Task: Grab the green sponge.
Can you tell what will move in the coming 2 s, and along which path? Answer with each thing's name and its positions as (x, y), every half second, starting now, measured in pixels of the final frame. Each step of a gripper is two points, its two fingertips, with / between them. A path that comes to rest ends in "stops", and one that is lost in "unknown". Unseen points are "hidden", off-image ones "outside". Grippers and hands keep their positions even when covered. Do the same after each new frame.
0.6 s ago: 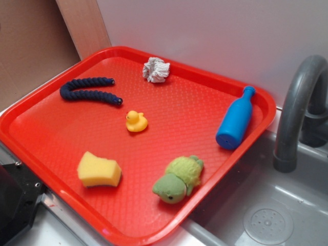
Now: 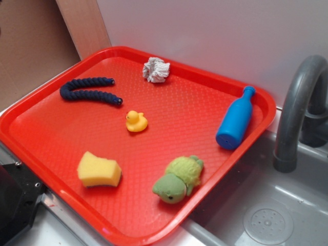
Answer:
robot's right gripper: outside (37, 13)/(23, 43) (93, 82)/(65, 117) (108, 137)/(85, 173) (116, 165)/(101, 199)

